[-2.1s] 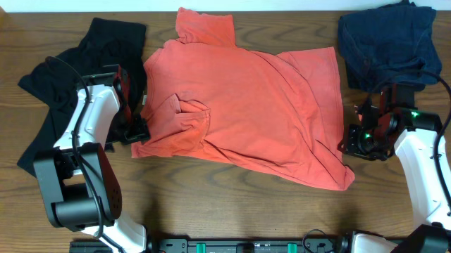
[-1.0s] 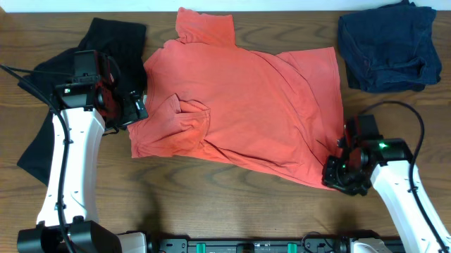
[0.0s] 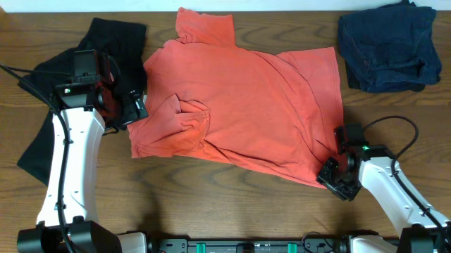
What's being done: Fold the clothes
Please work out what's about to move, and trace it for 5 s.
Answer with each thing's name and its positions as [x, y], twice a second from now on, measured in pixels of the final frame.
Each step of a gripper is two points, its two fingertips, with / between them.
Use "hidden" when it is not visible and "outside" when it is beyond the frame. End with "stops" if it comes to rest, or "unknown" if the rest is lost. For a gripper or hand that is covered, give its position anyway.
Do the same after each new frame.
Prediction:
robot's left gripper: [103, 123]/[139, 110] [103, 123]/[139, 110] [103, 123]/[139, 110] [103, 123]/[139, 110] [103, 123]/[139, 110] [103, 123]/[139, 110] [103, 122]/[139, 109] [103, 122]/[139, 109] [103, 121]/[139, 108] [104, 122]/[140, 110] [143, 108]/[176, 110]
robot's right gripper: [322, 183]/[332, 190] [345, 172]/[345, 172] [349, 138]/[349, 138] [352, 114]/[352, 114] [346, 125]/[346, 125] [337, 146]/[337, 146] [337, 131]/[337, 131] [337, 112]/[337, 112] [328, 109]/[328, 109] [333, 115]/[333, 115] [329, 116]/[329, 116]

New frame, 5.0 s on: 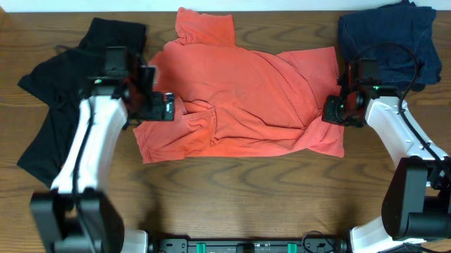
coral red t-shirt: [240, 99] [240, 99] [240, 99] [240, 99] [240, 99] [241, 97] [242, 93] [241, 95] [239, 105] stops
robot's left gripper: [143, 108]/[176, 110] [155, 104]/[182, 108] [178, 106]/[196, 111] [180, 113]/[193, 115] [186, 118]/[187, 118] [169, 103]/[170, 103] [144, 129]/[145, 129] [122, 139]/[123, 139] [124, 138]/[125, 137] [134, 103]/[135, 103] [143, 93]/[144, 93]
robot's right gripper: [329, 116]/[329, 116] [328, 117]/[328, 117] [328, 119]/[328, 119] [328, 119]/[328, 119] [328, 119]/[328, 119] [335, 120]/[335, 120] [346, 140]/[346, 140] [363, 152]/[363, 152] [364, 142]/[364, 142] [357, 124]/[357, 124] [347, 116]/[347, 116]

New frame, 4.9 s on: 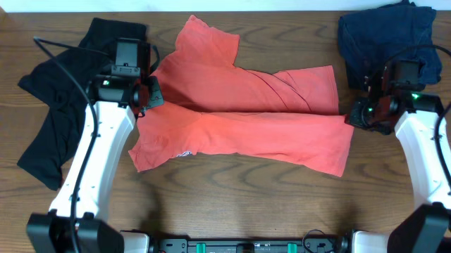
robot's left gripper: [142, 94]/[143, 94] [151, 89]/[152, 89] [140, 98]/[174, 92] [141, 58]/[179, 56] [160, 24]/[192, 25] [167, 33]/[195, 35] [175, 32]/[188, 32] [176, 32]/[186, 33] [180, 35]/[181, 35] [175, 26]/[176, 26] [175, 74]/[176, 74]
robot's right gripper: [350, 116]/[350, 116] [343, 116]/[343, 116] [326, 113]/[351, 121] [332, 82]/[367, 88] [331, 76]/[367, 78] [321, 80]/[357, 80] [322, 80]/[358, 79] [321, 80]/[358, 80] [322, 80]/[358, 79] [319, 81]/[354, 81] [319, 82]/[353, 82]

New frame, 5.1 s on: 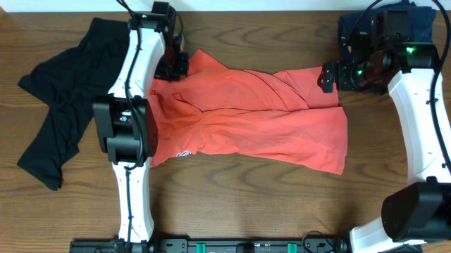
robot's left gripper: [176, 79]/[180, 79] [174, 72]/[195, 74] [162, 47]/[183, 48] [164, 60]/[184, 60] [171, 60]/[185, 60] [177, 60]/[182, 61] [178, 58]/[179, 58] [169, 31]/[170, 31] [170, 36]/[170, 36] stops
robot's right gripper: [319, 82]/[353, 82] [319, 82]/[353, 81] [319, 82]/[353, 82] [319, 82]/[353, 82] [319, 82]/[353, 81] [319, 82]/[353, 81] [319, 75]/[354, 75] [310, 64]/[340, 63] [312, 69]/[334, 68] [318, 72]/[332, 72] [325, 66]/[325, 66]

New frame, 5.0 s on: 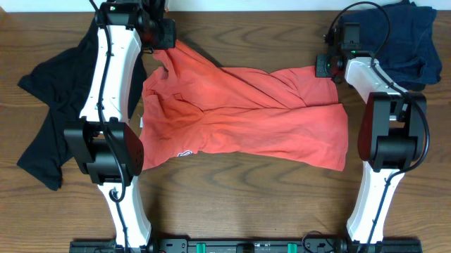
coral red t-shirt: [241, 112] [241, 111] [241, 112] [241, 119] [240, 122] [238, 124] stops
robot's left gripper: [168, 36]/[169, 36] [164, 42]/[165, 42] [161, 56]/[162, 56] [159, 88]/[160, 88] [163, 116]/[163, 116] [148, 134]/[180, 133] [144, 129]/[177, 128] [145, 126]/[177, 126] [145, 125]/[177, 125] [138, 103]/[174, 103] [127, 86]/[167, 87]
robot's right gripper: [325, 66]/[325, 66] [330, 57]/[330, 57] [340, 70]/[340, 70] [337, 88]/[337, 88] [337, 101]/[337, 101] [339, 114]/[339, 114] [333, 121]/[333, 121] [336, 142]/[336, 142] [336, 107]/[346, 109] [271, 104]/[285, 97] [261, 113]/[261, 113]

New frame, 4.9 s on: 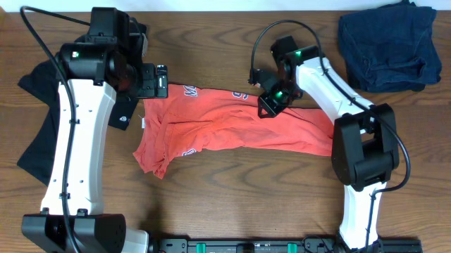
coral red t-shirt: [236, 125] [236, 126] [235, 126] [235, 126] [235, 126] [235, 126] [235, 126] [235, 126] [235, 126] [237, 126] [262, 123]
robot's left gripper: [127, 86]/[167, 86] [119, 89]/[159, 87] [109, 90]/[149, 86] [110, 91]/[149, 87] [109, 85]/[149, 82] [109, 86]/[149, 82] [110, 87]/[149, 83] stops
robot's right gripper: [260, 115]/[264, 112] [264, 122]/[264, 122] [259, 142]/[264, 138] [284, 121]/[296, 118] [324, 123]/[342, 127] [323, 126]/[346, 132] [323, 125]/[347, 133] [334, 129]/[360, 136] [330, 132]/[349, 139] [335, 133]/[335, 134] [366, 113]/[366, 113]

